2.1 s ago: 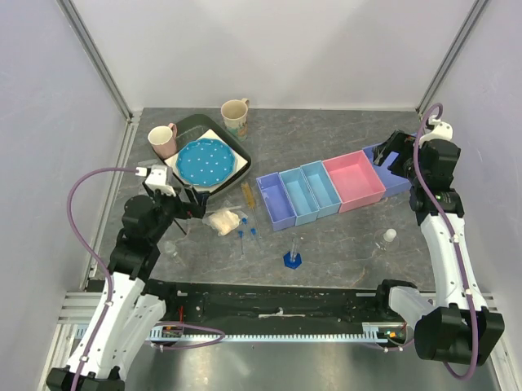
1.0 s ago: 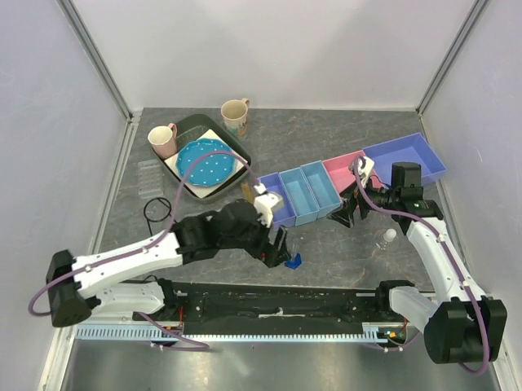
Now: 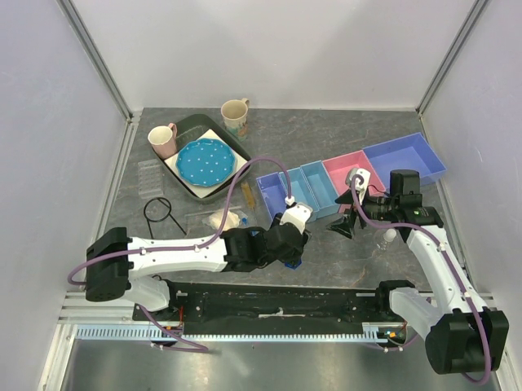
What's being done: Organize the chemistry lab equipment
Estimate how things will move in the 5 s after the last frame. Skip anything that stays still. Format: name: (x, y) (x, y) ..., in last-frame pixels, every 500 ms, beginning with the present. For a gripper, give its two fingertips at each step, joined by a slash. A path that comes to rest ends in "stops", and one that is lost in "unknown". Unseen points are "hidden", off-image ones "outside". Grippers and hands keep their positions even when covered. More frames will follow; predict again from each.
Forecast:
graduated cylinder with blue base: (294, 252) (294, 252) (295, 252) (308, 249) (320, 246) (320, 244) (322, 239) (341, 203) (355, 176) (355, 174) (356, 186)
robot's left gripper: (288, 239)/(303, 249) (291, 238)/(300, 244) (294, 237)/(300, 240) (297, 222)/(302, 223) (309, 223)/(314, 224) (308, 221)/(313, 222) (293, 213)/(311, 218) (243, 200)/(265, 212) (228, 207)/(249, 223) (224, 207)/(245, 223) (223, 207)/(244, 224)
robot's right gripper: (326, 226)/(334, 202) (324, 228)/(331, 204) (322, 230)/(329, 206) (319, 246)/(319, 222) (313, 246)/(311, 224) (304, 241)/(304, 237) (305, 237)/(305, 233) (323, 195)/(326, 192) (344, 161)/(347, 158) (345, 174)/(348, 171) (344, 182)/(349, 177)

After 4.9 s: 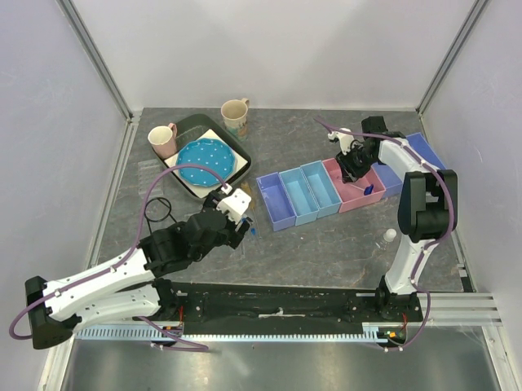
glass flask with white stopper: (386, 239) (386, 239) (386, 239) (386, 239) (386, 239) (386, 239) (386, 239) (386, 239) (383, 240) (383, 240) (381, 230)
robot's left gripper: (223, 207)/(244, 223) (220, 206)/(243, 223) (225, 216)/(249, 227) (229, 230)/(251, 235) (223, 212)/(248, 225) (219, 216)/(242, 233) stops
robot's right gripper: (344, 181)/(349, 177) (340, 177)/(351, 166) (333, 192)/(347, 175) (337, 197)/(351, 180) (360, 211)/(376, 190) (372, 236)/(389, 217) (375, 246)/(391, 228) (377, 249)/(393, 231) (375, 251)/(391, 233) (376, 250)/(390, 234) (373, 240)/(388, 224)

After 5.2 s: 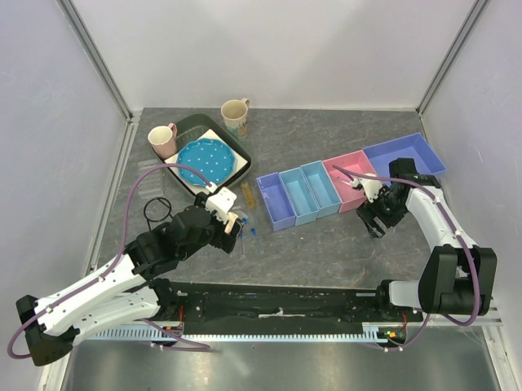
glass flask with white stopper: (380, 226) (384, 202) (374, 183) (358, 169) (353, 169) stops
robot's left gripper: (218, 213)/(241, 229) (217, 212)/(240, 229) (217, 212)/(240, 229) (217, 213)/(240, 229) (216, 211)/(239, 227) (216, 210)/(239, 226) (212, 208)/(238, 223) (203, 216)/(229, 224) (178, 216)/(208, 213) (169, 240)/(194, 224) (159, 260)/(179, 239)
robot's right gripper: (371, 235)/(387, 220) (371, 210)/(387, 194) (366, 189)/(381, 174) (350, 176)/(364, 160) (348, 177)/(362, 163) (344, 178)/(360, 163) (348, 168)/(367, 151) (348, 177)/(368, 164) (333, 179)/(349, 167) (334, 184)/(349, 173) (334, 184)/(348, 173)

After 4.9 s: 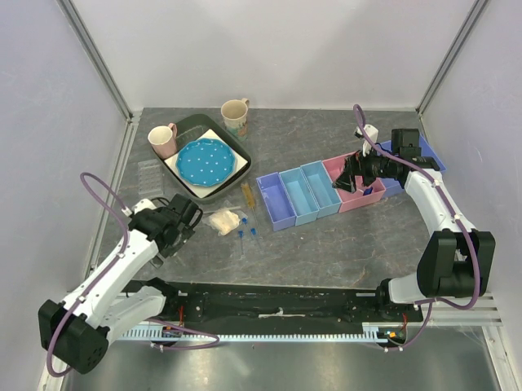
small clear glass beaker: (170, 249) (170, 249) (170, 249) hidden (247, 226) (305, 201) (341, 186) hidden hidden hidden hidden
robot's left gripper: (160, 258)/(181, 237) (165, 259)/(180, 241) (169, 260)/(178, 248) (180, 251)/(191, 241) (226, 231)/(237, 228) (298, 190)/(310, 194) (345, 177)/(355, 183) (341, 180)/(351, 188) (343, 187)/(352, 196) (343, 185)/(354, 198) (341, 178)/(354, 192)
robot's right gripper: (334, 184)/(348, 173) (333, 184)/(348, 173) (333, 184)/(348, 173) (333, 185)/(348, 173) (334, 185)/(349, 173) (359, 167)/(381, 161) (386, 154)/(412, 155) (387, 153)/(413, 154) (385, 154)/(411, 156) (385, 153)/(411, 155) (377, 158)/(401, 156)

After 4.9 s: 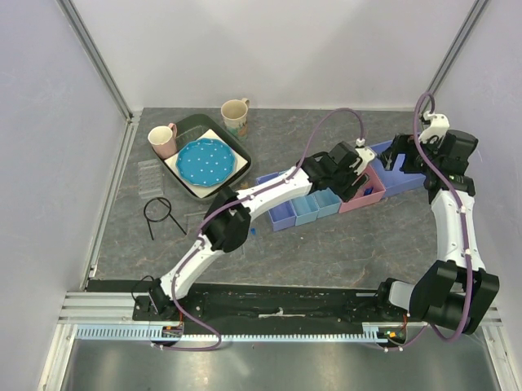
test tube brush with tan bristles: (250, 202) (250, 202) (250, 202) (250, 202) (250, 202) (250, 202) (250, 202) (250, 203) (248, 201) (244, 197) (296, 171)
robot's left gripper: (341, 182)/(354, 195) (303, 161)/(324, 178) (192, 184)/(220, 194) (180, 202)/(209, 208) stops
robot's right gripper: (380, 155)/(405, 155) (360, 169)/(377, 162) (293, 203)/(301, 180) (241, 228)/(249, 205) (239, 215)/(250, 199) (248, 209)/(255, 201) (247, 206)/(253, 199) (249, 206)/(251, 204) (250, 200)/(250, 200) (248, 198)/(248, 198) (296, 162)/(296, 162)

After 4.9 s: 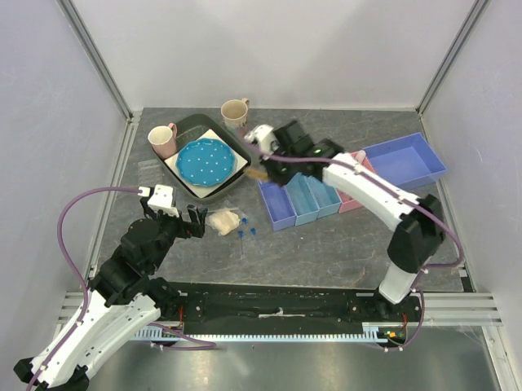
test tube brush with tan bristles: (264, 177) (397, 152) (412, 158) (398, 164) (396, 164) hidden hidden hidden hidden hidden hidden
robot's left gripper: (177, 202)/(205, 207) (176, 202)/(205, 207) (176, 202)/(205, 207) (177, 202)/(206, 208) (178, 202)/(206, 208) (179, 200)/(207, 206) (159, 171)/(189, 168) (141, 180)/(166, 170) (135, 184)/(158, 176) stops
robot's right gripper: (271, 179)/(271, 179) (401, 146)/(401, 146) (415, 166)/(415, 166) (398, 165)/(400, 164) (398, 157)/(410, 148) (351, 178)/(368, 160) (343, 187)/(358, 171) stops

